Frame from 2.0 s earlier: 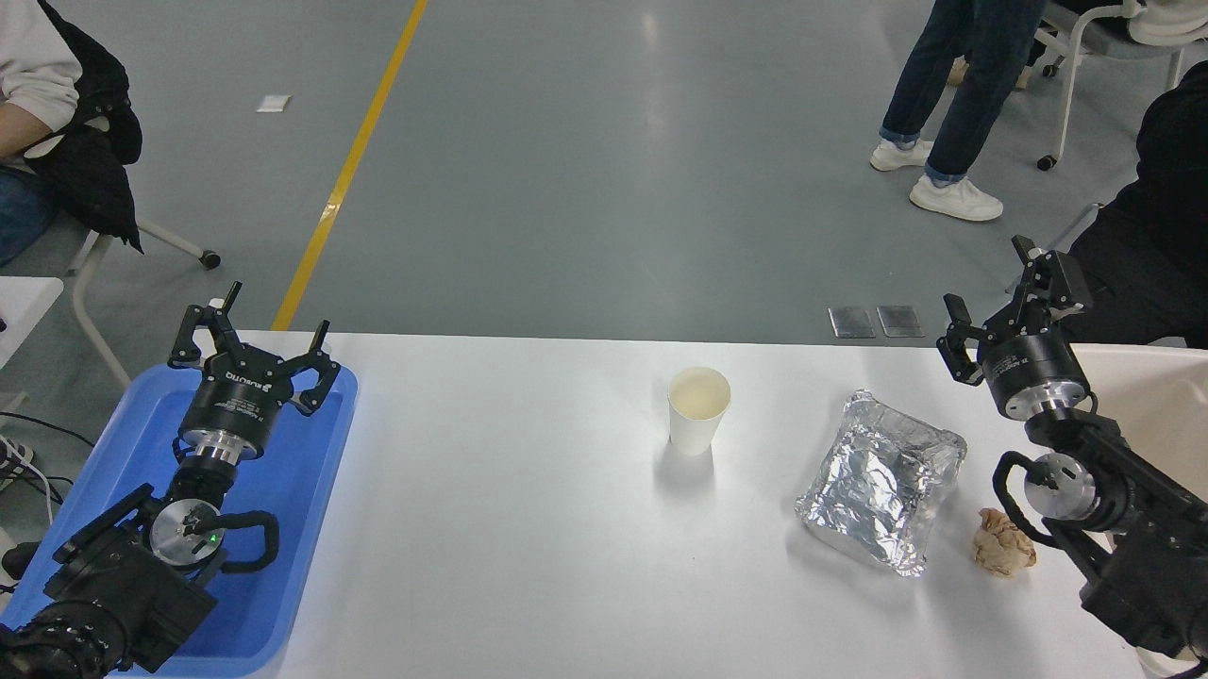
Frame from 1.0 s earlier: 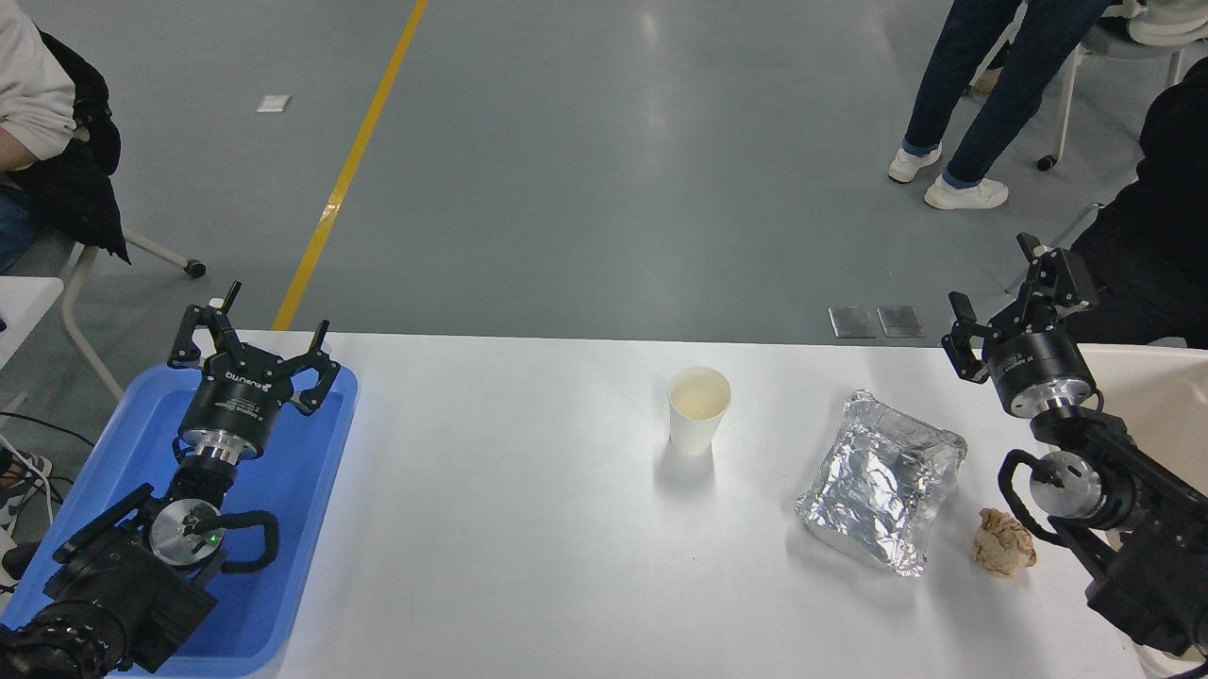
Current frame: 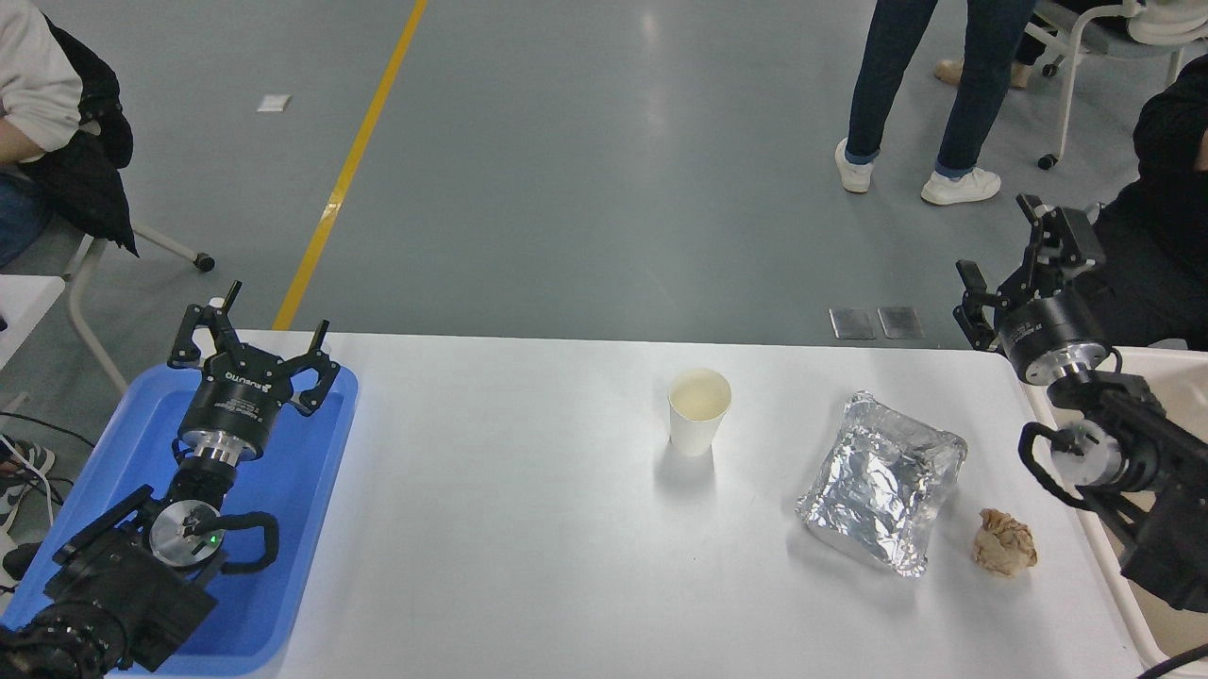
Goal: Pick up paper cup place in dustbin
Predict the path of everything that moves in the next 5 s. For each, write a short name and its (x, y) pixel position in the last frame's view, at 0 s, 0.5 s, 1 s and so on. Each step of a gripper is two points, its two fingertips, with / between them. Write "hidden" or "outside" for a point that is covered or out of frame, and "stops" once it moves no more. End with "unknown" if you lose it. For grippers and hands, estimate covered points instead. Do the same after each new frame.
robot's right gripper: (1017, 201)/(963, 262) (950, 196)/(971, 258) (937, 196)/(1017, 225) (830, 243)/(923, 247) (788, 278)/(883, 273) (762, 308)/(850, 306) (724, 352)/(798, 365) (723, 388)/(793, 405) (720, 400)/(789, 419) (724, 396)/(791, 415) (751, 403)/(783, 413)

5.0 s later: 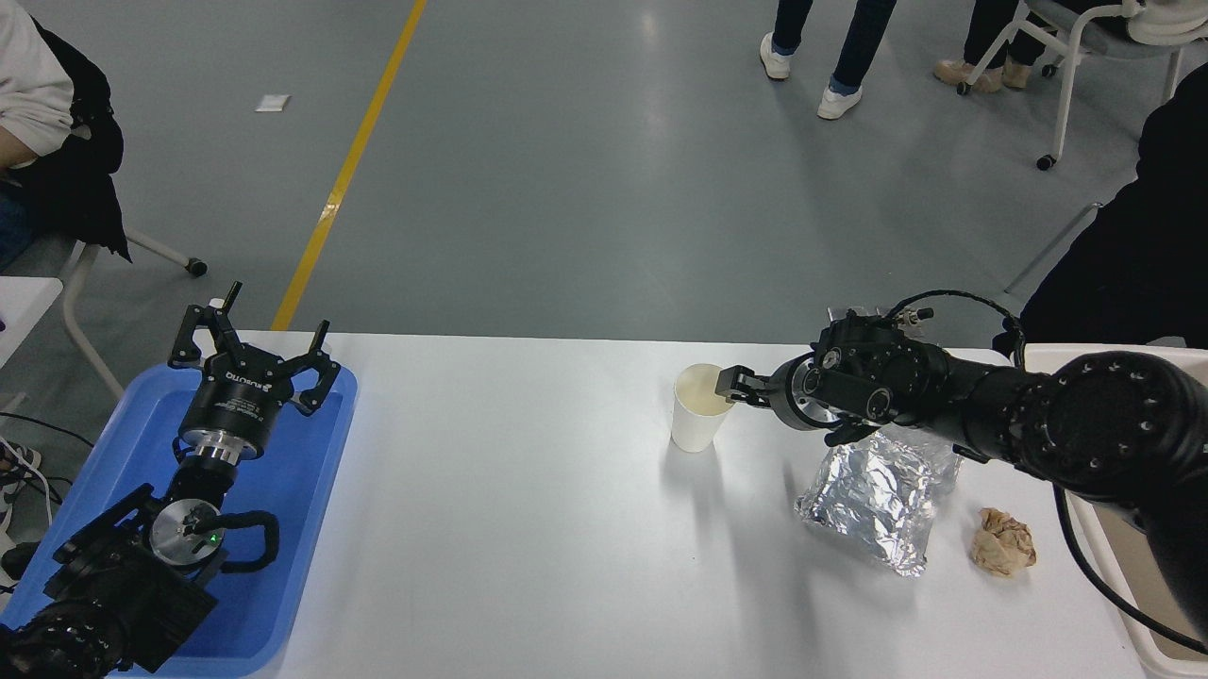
white paper cup: (700, 407) (711, 407) (706, 377) (693, 321) (729, 181) (736, 168) (923, 178) (1142, 249) hidden (1202, 458) (1191, 470)
robot's right gripper: (748, 402)/(785, 414) (757, 409)/(757, 409) (743, 385)/(743, 385) (730, 302)/(730, 302) (773, 162)/(773, 162) (782, 147)/(782, 147) (944, 158)/(944, 158) outside outside outside outside

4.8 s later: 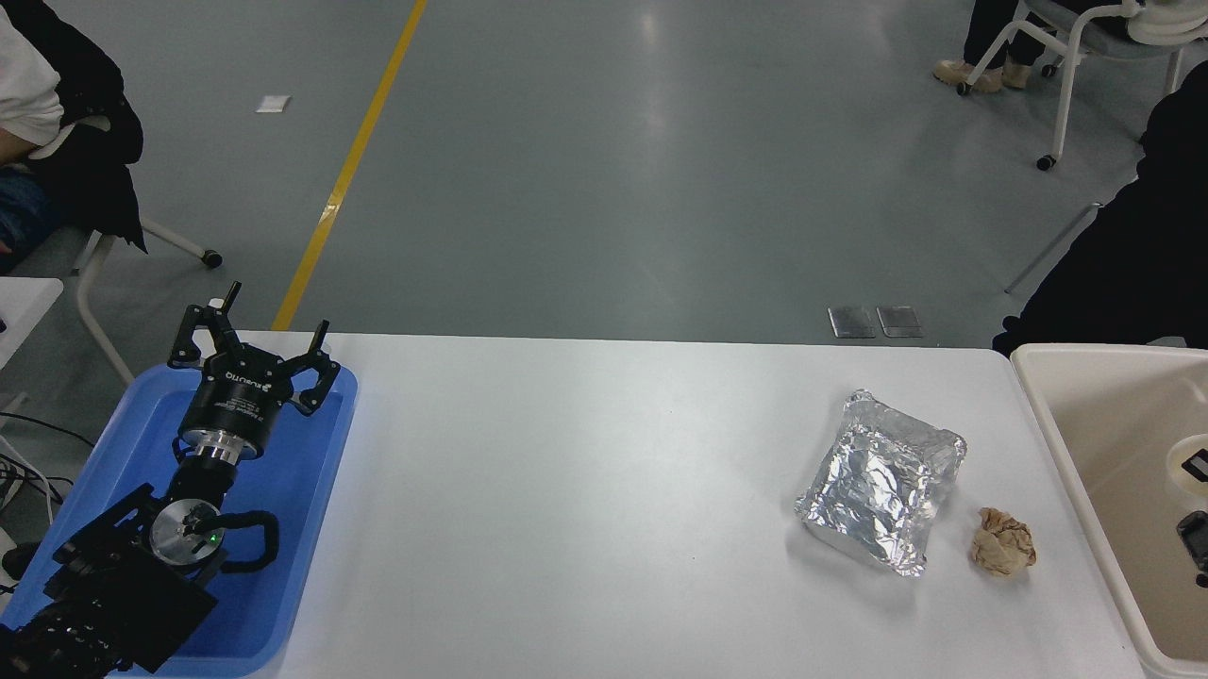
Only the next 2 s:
robot's right gripper: outside outside (1180, 299)/outside (1080, 177)/(1170, 206) (971, 237)/(1067, 253)

